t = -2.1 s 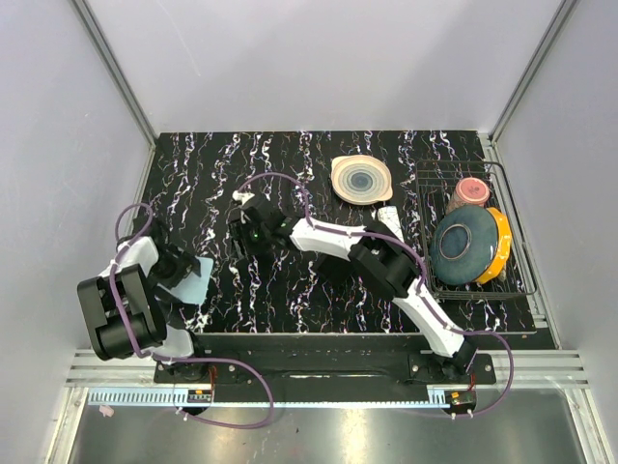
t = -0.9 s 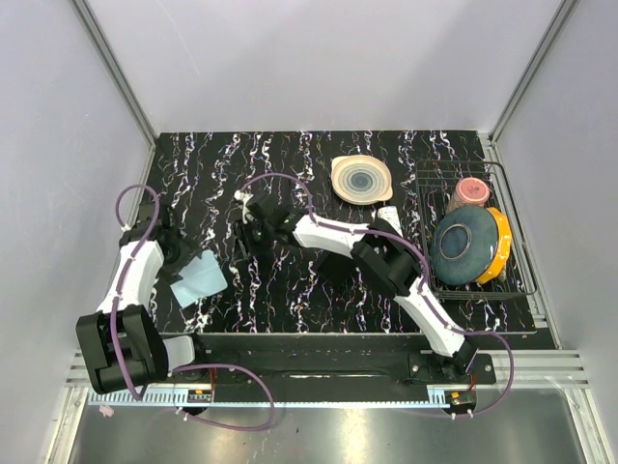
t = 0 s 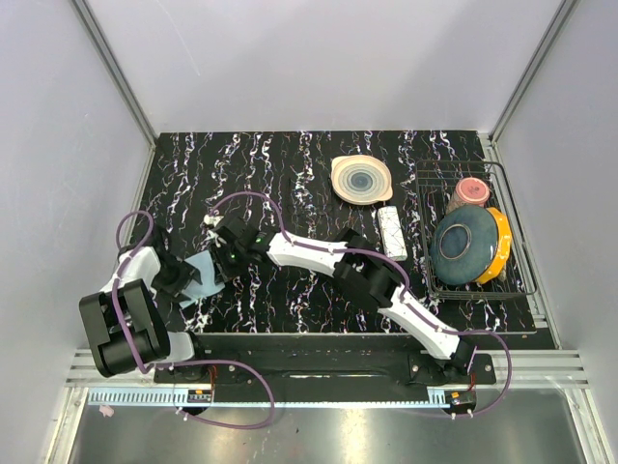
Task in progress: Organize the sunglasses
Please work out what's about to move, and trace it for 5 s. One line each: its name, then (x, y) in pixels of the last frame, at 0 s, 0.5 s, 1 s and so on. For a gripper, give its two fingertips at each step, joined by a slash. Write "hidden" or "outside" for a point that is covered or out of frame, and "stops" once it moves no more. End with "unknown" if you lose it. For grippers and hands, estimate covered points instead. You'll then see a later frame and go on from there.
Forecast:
light blue cleaning cloth: (198, 278) (208, 278) (248, 276) (263, 277) (263, 277) (263, 277) (263, 277) (264, 277) (262, 274) (259, 268) (257, 268)
left gripper: (187, 298)/(203, 281) (187, 296)/(202, 278) (186, 290)/(198, 265) (209, 280)/(225, 262) (227, 273)/(237, 263) (229, 270)/(239, 261) (231, 270)/(239, 262) (234, 269)/(239, 264) (234, 261)/(238, 258) (233, 253)/(238, 251) (231, 256)/(236, 254)
right gripper: (214, 263)/(222, 281) (228, 269)/(233, 280) (271, 265)/(277, 277) (283, 264)/(294, 277) (283, 247)/(297, 251) (276, 251)/(287, 251) (276, 249)/(283, 250) (277, 249)/(283, 250) stops

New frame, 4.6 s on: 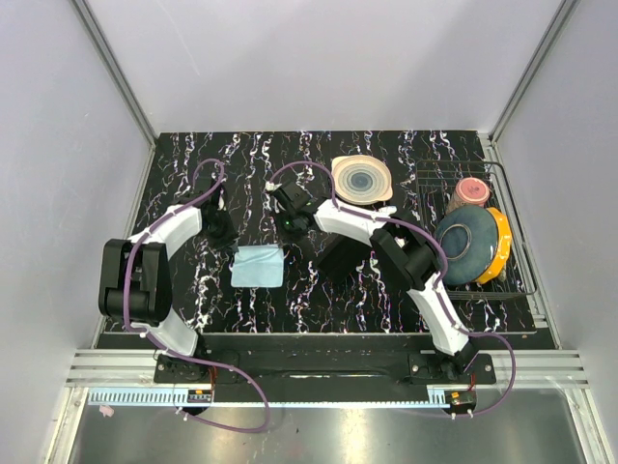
light blue cleaning cloth: (258, 267) (257, 269) (258, 272) (258, 275) (257, 276) (257, 276) (257, 276) (252, 283) stops
left gripper: (233, 252)/(238, 250) (231, 257)/(236, 255) (232, 260)/(237, 258) (233, 264)/(237, 262) (231, 265)/(237, 263) (230, 267)/(240, 264) (230, 265)/(241, 258) (231, 274)/(240, 270) stops
right gripper: (281, 246)/(286, 246) (281, 248)/(286, 248) (282, 261)/(287, 261) (282, 268)/(286, 268) (280, 269)/(285, 269) (278, 270)/(287, 270) (271, 258)/(285, 258) (264, 274)/(274, 273) (265, 276)/(276, 275) (262, 278)/(274, 277) (259, 282)/(271, 278)

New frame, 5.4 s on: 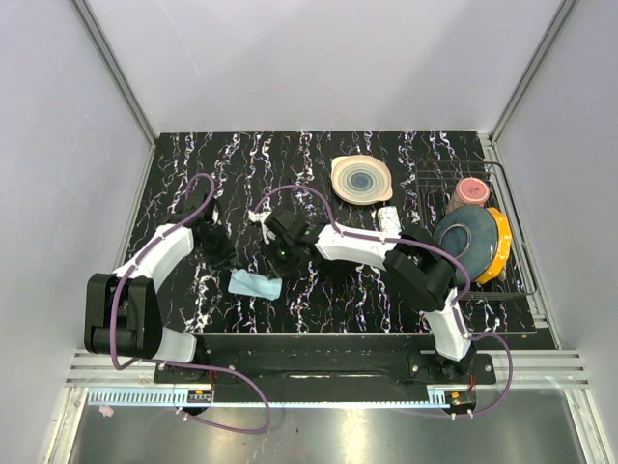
left gripper: (228, 271)/(238, 268) (237, 268)/(248, 262) (237, 268)/(248, 263) (239, 272)/(250, 267) (234, 280)/(243, 274) (226, 283)/(234, 276) (222, 278)/(231, 270) (221, 286)/(230, 277) (213, 284)/(222, 277) (198, 279)/(209, 273) (210, 284)/(220, 276)
right gripper: (270, 276)/(280, 277) (269, 280)/(278, 281) (270, 275)/(279, 276) (270, 268)/(279, 268) (271, 267)/(280, 267) (268, 266)/(278, 266) (259, 269)/(271, 266) (250, 277)/(263, 273) (248, 282)/(261, 278) (252, 283)/(265, 278) (261, 278)/(272, 276)

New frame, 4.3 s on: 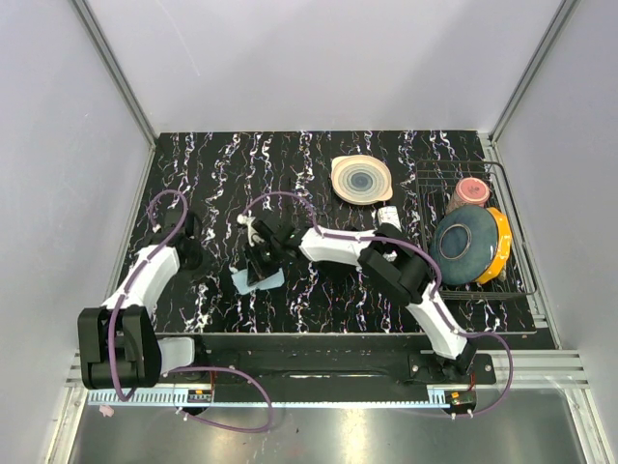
light blue cleaning cloth: (258, 278) (258, 278) (258, 278) (259, 278) (260, 278) (263, 276) (265, 274) (267, 273) (268, 273) (283, 261) (323, 257)
left gripper: (194, 277)/(206, 272) (206, 283)/(217, 275) (218, 288)/(227, 279) (230, 293)/(238, 282) (231, 293)/(239, 281) (233, 288)/(246, 275) (237, 284)/(247, 274) (241, 280)/(247, 273) (243, 279)/(248, 273) (260, 266)/(265, 261) (301, 255)/(305, 251)
right gripper: (249, 284)/(263, 279) (258, 279)/(270, 276) (266, 275)/(277, 274) (275, 270)/(284, 271) (275, 269)/(285, 269) (277, 264)/(286, 265) (279, 263)/(287, 263) (280, 262)/(289, 262) (281, 260)/(290, 260) (296, 253)/(305, 253) (331, 252)/(339, 251)

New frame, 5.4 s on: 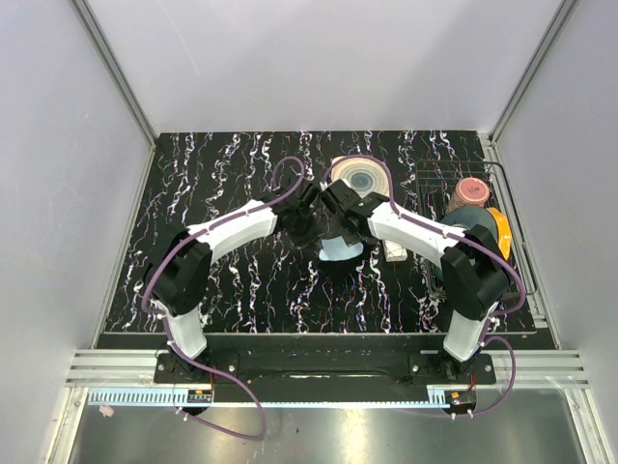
light blue cleaning cloth: (341, 248) (341, 249) (341, 249) (340, 250) (342, 253) (343, 256) (342, 255) (341, 255) (330, 257) (316, 257) (305, 257)
black glasses case: (342, 257) (342, 257) (342, 257) (342, 257) (342, 257) (342, 257) (342, 257) (341, 255) (330, 257) (316, 257) (304, 256)
left gripper: (318, 247)/(322, 244) (319, 254)/(323, 250) (320, 258)/(324, 254) (318, 261)/(323, 254) (319, 267)/(327, 257) (320, 271)/(329, 259) (319, 270)/(327, 260) (320, 268)/(332, 256) (305, 264)/(317, 254) (290, 262)/(302, 253) (280, 259)/(293, 251)
right gripper: (351, 244)/(359, 243) (350, 241)/(359, 240) (349, 239)/(357, 239) (348, 239)/(356, 239) (349, 240)/(358, 240) (350, 241)/(359, 241) (349, 240)/(357, 240) (348, 241)/(357, 241) (343, 235)/(355, 233) (339, 237)/(351, 235) (333, 241)/(346, 242)

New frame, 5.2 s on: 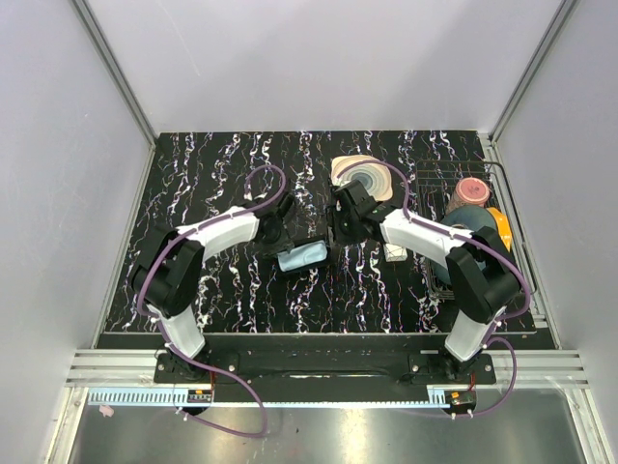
light blue cleaning cloth: (302, 256) (300, 256) (300, 256) (301, 255) (303, 254) (287, 248) (260, 250) (238, 265) (232, 271) stops
left gripper: (278, 257)/(291, 250) (277, 262)/(288, 256) (275, 263)/(286, 258) (275, 260)/(285, 255) (278, 256)/(286, 251) (265, 246)/(271, 241) (237, 246)/(243, 241) (208, 269)/(217, 265) (201, 278)/(211, 274) stops
right gripper: (330, 243)/(343, 244) (319, 245)/(330, 246) (315, 251)/(325, 251) (316, 249)/(325, 250) (316, 249)/(325, 250) (308, 237)/(320, 238) (292, 225)/(306, 226) (269, 231)/(284, 230) (255, 243)/(269, 243) (247, 257)/(257, 259) (244, 261)/(254, 262)

